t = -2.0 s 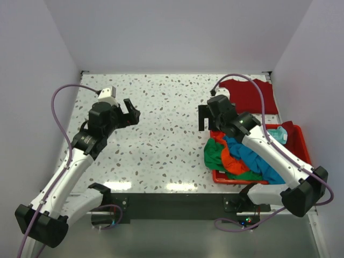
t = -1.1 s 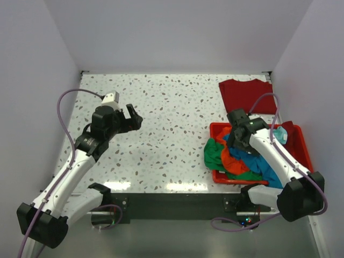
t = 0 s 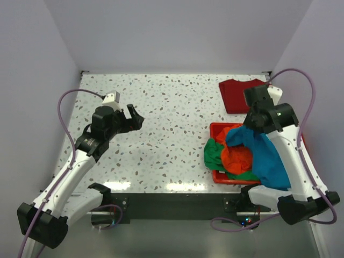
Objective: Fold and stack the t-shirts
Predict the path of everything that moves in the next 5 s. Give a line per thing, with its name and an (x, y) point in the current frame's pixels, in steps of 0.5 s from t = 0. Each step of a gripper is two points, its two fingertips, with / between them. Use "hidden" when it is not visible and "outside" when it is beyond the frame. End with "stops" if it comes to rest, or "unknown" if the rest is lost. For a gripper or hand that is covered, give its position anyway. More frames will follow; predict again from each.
blue t-shirt: (263, 156) (251, 114) (193, 105) (147, 105) (150, 133) stops
robot's left gripper: (125, 121)/(143, 118) (126, 119)/(143, 117) (121, 120)/(139, 117) (106, 121)/(125, 115) (112, 138)/(131, 134) (120, 148)/(137, 145) (125, 149)/(137, 146) (121, 148)/(133, 145) (112, 125)/(123, 122) (122, 135)/(133, 133) (122, 150)/(132, 149)
robot's right gripper: (253, 124)/(253, 124) (266, 71)/(266, 71) (188, 45)/(188, 45) (172, 70)/(175, 70) (168, 132)/(181, 131) (162, 149)/(173, 146) (165, 148)/(176, 145) (169, 148)/(172, 148) (181, 138)/(181, 138) (187, 145)/(188, 145) (185, 145)/(185, 145)

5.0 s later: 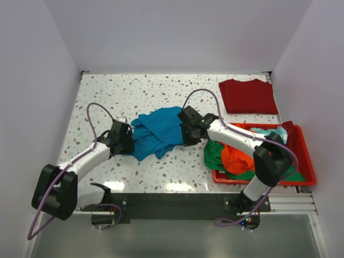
blue t-shirt: (153, 133) (153, 133) (153, 133) (152, 133) (147, 126) (149, 134) (151, 139) (151, 139) (151, 139) (151, 139) (146, 137)
robot's left gripper: (122, 150)/(132, 148) (125, 148)/(132, 147) (127, 147)/(131, 147) (127, 135)/(127, 135) (77, 92)/(77, 92) (83, 126)/(83, 126) (82, 128)/(82, 128) (84, 128)/(84, 128) (85, 128)/(85, 128) (86, 128)/(86, 128) (92, 126)/(92, 126)
robot's right gripper: (185, 145)/(185, 145) (185, 145)/(185, 145) (185, 145)/(186, 145) (189, 136)/(190, 136) (214, 99)/(214, 99) (211, 144)/(219, 145) (192, 131)/(199, 131) (192, 160)/(198, 159) (192, 163)/(197, 163) (194, 162)/(194, 162) (187, 136)/(187, 136)

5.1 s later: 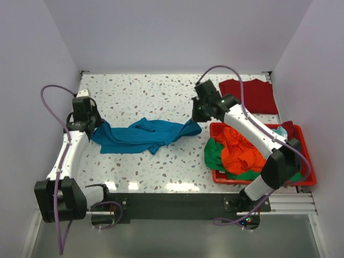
blue t-shirt: (145, 136) (136, 86) (147, 68) (153, 77) (150, 84) (147, 60) (149, 103) (139, 151) (135, 152) (135, 152) (135, 148)
robot's left gripper: (99, 120)/(99, 120) (88, 28)/(88, 28) (20, 13)/(20, 13) (69, 30)/(69, 30) (78, 52)/(78, 52) (18, 33)/(18, 33) (28, 42)/(28, 42) (87, 105)/(102, 99) (89, 115)/(105, 109) (95, 131)/(110, 124) (97, 127)/(111, 120)
robot's right gripper: (192, 121)/(192, 121) (203, 51)/(203, 51) (260, 8)/(260, 8) (220, 8)/(220, 8) (210, 30)/(210, 30) (260, 3)/(260, 3) outside (182, 83)/(197, 84) (164, 100)/(180, 99) (167, 128)/(182, 127) (172, 122)/(187, 122)

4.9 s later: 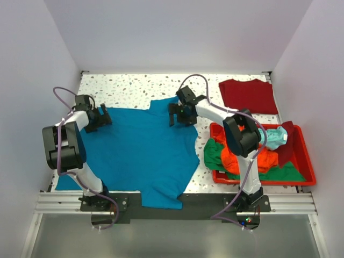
blue t-shirt: (134, 151) (137, 138) (140, 128) (140, 128) (140, 128) (144, 123) (146, 115) stops
robot's left gripper: (97, 130)/(111, 123) (100, 118)/(114, 112) (110, 108)/(124, 103) (101, 105)/(116, 100) (100, 118)/(114, 112) (100, 110)/(114, 104) (106, 103)/(119, 98) (79, 101)/(95, 96) (78, 135)/(86, 131) (76, 141)/(82, 137) (79, 143)/(83, 140)
robot's right gripper: (171, 126)/(186, 125) (173, 107)/(188, 108) (175, 98)/(189, 99) (174, 90)/(189, 91) (170, 114)/(184, 116) (173, 110)/(187, 111) (177, 100)/(191, 102) (178, 103)/(193, 103) (169, 110)/(185, 108) (176, 126)/(192, 124) (177, 126)/(193, 124)

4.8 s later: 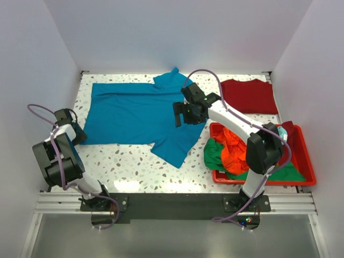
robot's left gripper: (78, 143)/(83, 140) (80, 141)/(82, 140) (82, 140)/(82, 140) (82, 139)/(82, 139) (82, 139)/(82, 139) (81, 139)/(81, 139) (77, 144)/(77, 144) (75, 144)/(75, 144) (79, 143)/(79, 143) (81, 131)/(81, 131) (80, 120)/(80, 120)
robot's right gripper: (177, 126)/(193, 124) (178, 129)/(194, 127) (175, 156)/(187, 152) (177, 165)/(185, 162) (177, 167)/(182, 165) (179, 168)/(179, 168) (181, 174)/(181, 174) (185, 177)/(185, 177) (177, 160)/(177, 160) (178, 135)/(178, 135) (181, 114)/(181, 114)

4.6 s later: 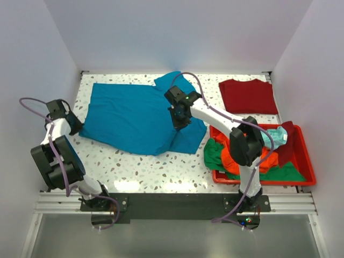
blue t-shirt: (145, 116) (145, 112) (145, 109) (145, 108) (145, 108) (145, 108) (145, 109) (145, 118) (145, 126) stops
robot's left gripper: (82, 129)/(82, 129) (80, 117)/(80, 117) (81, 115)/(81, 115) (82, 116)/(84, 114) (91, 110)/(103, 103) (104, 122)/(115, 115) (102, 126)/(114, 120) (97, 135)/(110, 129) (92, 142)/(106, 136) (89, 140)/(104, 134) (89, 140)/(104, 134)
robot's right gripper: (178, 129)/(178, 129) (182, 109)/(182, 109) (184, 98)/(184, 98) (185, 96)/(185, 96) (180, 99)/(192, 99) (183, 124)/(195, 123) (184, 130)/(195, 130) (182, 145)/(193, 144) (175, 143)/(187, 141) (160, 125)/(169, 123) (163, 130)/(165, 129)

